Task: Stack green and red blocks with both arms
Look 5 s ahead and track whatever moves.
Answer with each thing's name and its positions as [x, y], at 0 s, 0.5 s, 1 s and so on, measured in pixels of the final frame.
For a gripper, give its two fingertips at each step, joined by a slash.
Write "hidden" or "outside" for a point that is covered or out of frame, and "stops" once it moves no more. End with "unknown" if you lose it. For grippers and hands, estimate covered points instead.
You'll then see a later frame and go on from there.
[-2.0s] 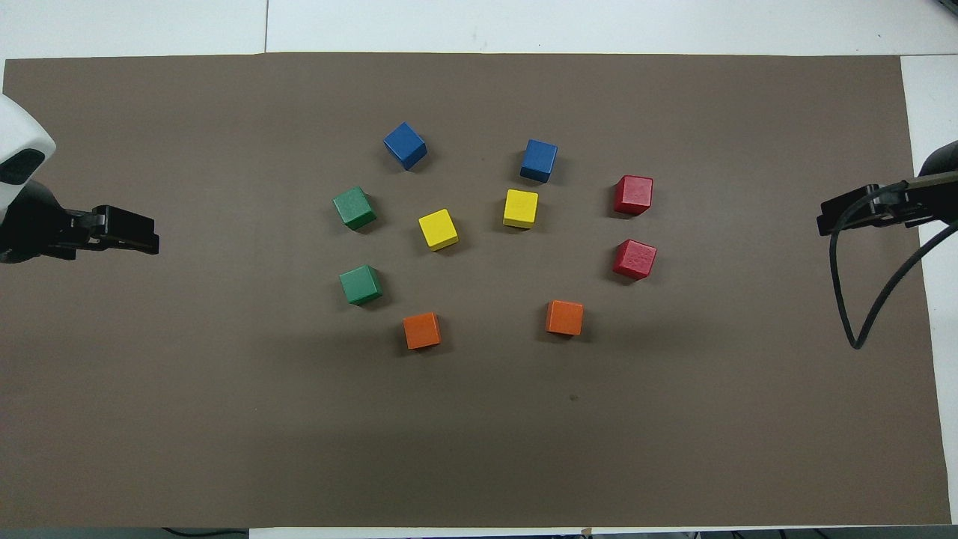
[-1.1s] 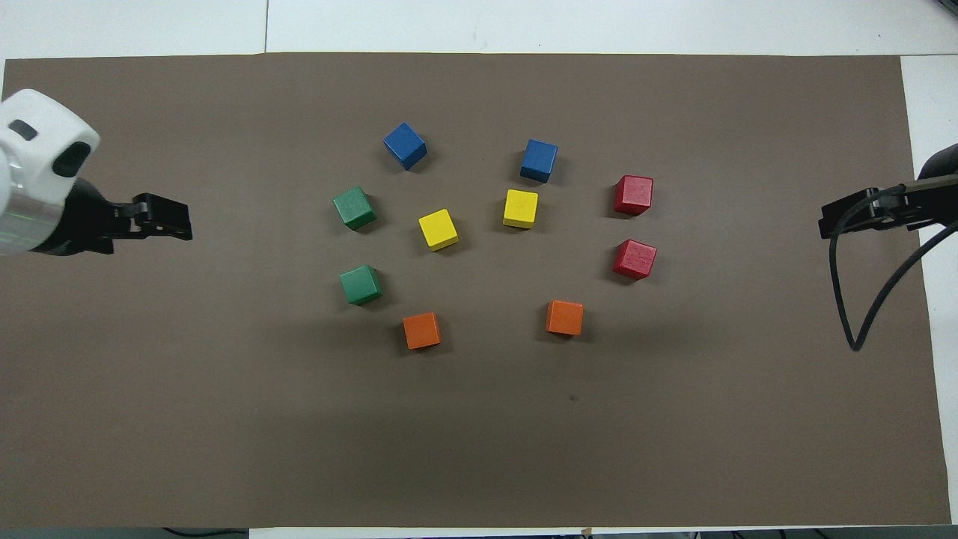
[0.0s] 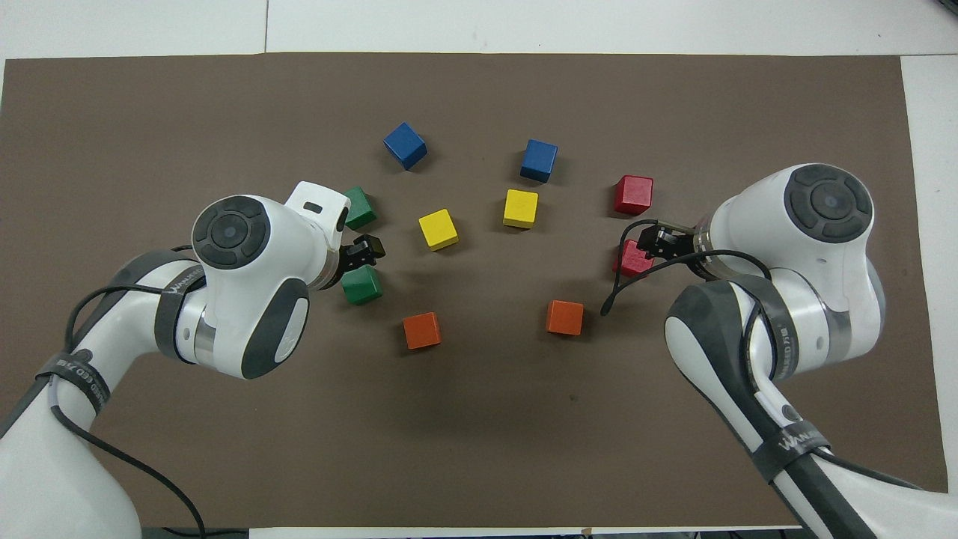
green block: [359, 284] [359, 284] [305, 265] [211, 239] [203, 239] [209, 244] stops
green block: [353, 208] [353, 208] [353, 208] [353, 208] [353, 208] [353, 208] [353, 208] [353, 208] [347, 212] [243, 227] [168, 238]
red block: [633, 259] [633, 259] [633, 259] [633, 259] [633, 259] [633, 259] [729, 248] [777, 244] [774, 246] hidden hidden
robot's left gripper: [367, 256]/[317, 279] [386, 269]/[339, 289] [341, 268]/[310, 276] [218, 234]/[186, 234] [223, 237]/[193, 236] [230, 236]/[182, 235] [293, 172]/[240, 193] [365, 171]/[318, 197] [368, 196]/[336, 217] [263, 211]/[229, 218] [187, 235]/[154, 235]
robot's right gripper: [706, 275]/[650, 253] [684, 271]/[631, 250] [669, 265]/[619, 246] [657, 266]/[609, 248] [642, 264]/[613, 254] [665, 257]/[635, 251] [796, 242]/[763, 240] [783, 248]/[753, 246] [790, 245]/[749, 242] [813, 214]/[753, 211] [690, 199]/[635, 187]

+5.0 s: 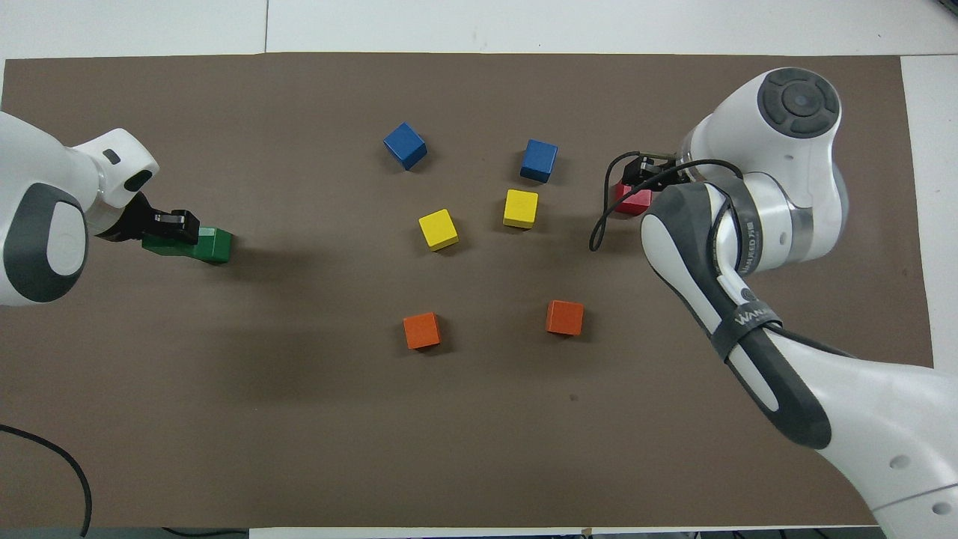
green block: [168, 238] [183, 241] stops
red block: [633, 195] hidden [633, 195] hidden hidden [795, 239] stops
robot's left gripper: [187, 235]/[153, 235] [204, 240]/[173, 238] [211, 238]/[170, 235] [175, 234]/[114, 231] [98, 296]/[17, 299] [141, 270]/[65, 270] [143, 268]/[66, 269] [126, 263]/[47, 265] [129, 264]/[50, 265] [129, 262]/[50, 262] [118, 254]/[36, 255]
robot's right gripper: [691, 200]/[636, 187] [662, 187]/[610, 175] [654, 195]/[605, 184] [649, 201]/[621, 194] [737, 204]/[706, 201] [804, 239]/[773, 237] [796, 238]/[765, 237] [803, 239]/[763, 236] [848, 221]/[786, 218] [904, 238]/[824, 243] [923, 267]/[841, 273]

